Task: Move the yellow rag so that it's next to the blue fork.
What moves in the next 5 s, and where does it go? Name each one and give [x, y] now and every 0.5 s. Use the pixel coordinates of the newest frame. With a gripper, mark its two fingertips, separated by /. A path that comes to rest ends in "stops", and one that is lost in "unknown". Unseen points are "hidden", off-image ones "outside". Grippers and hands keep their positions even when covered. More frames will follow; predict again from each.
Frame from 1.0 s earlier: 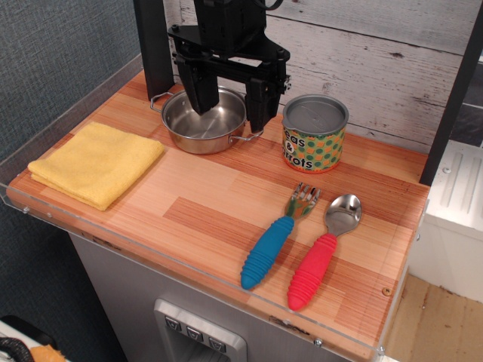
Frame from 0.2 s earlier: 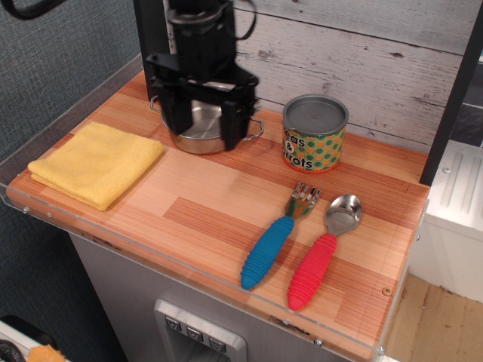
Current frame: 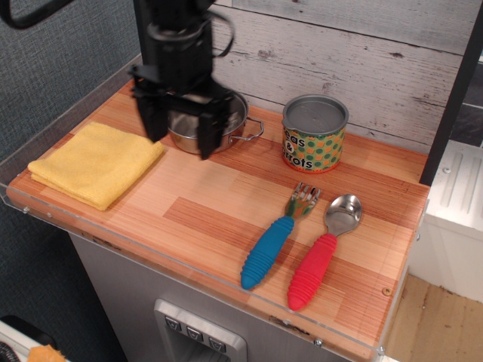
yellow rag: [97, 164] [97, 164] [97, 164] [98, 164] [99, 165] [114, 172] [155, 188] [177, 198] [198, 209] [205, 218] [205, 218]
black robot gripper: [156, 140]/[206, 158] [112, 154]/[153, 170] [77, 154]/[98, 161] [82, 162]/[89, 165] [85, 168]/[92, 171] [102, 175]/[109, 178] [141, 188]/[149, 191] [163, 198]/[171, 201] [186, 209]/[193, 212] [190, 215]/[200, 219] [183, 205]/[202, 211]

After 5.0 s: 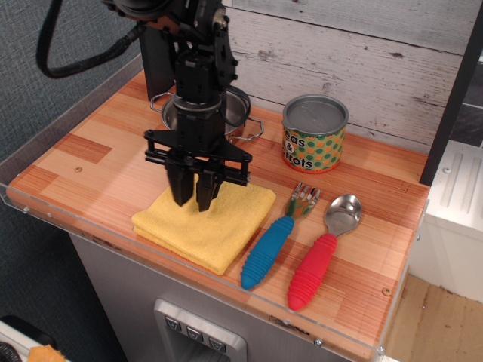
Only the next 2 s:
black robot gripper: [183, 205]/[202, 211] [167, 178]/[217, 192] [171, 156]/[224, 173] [216, 158]/[271, 180] [271, 164]/[327, 195]

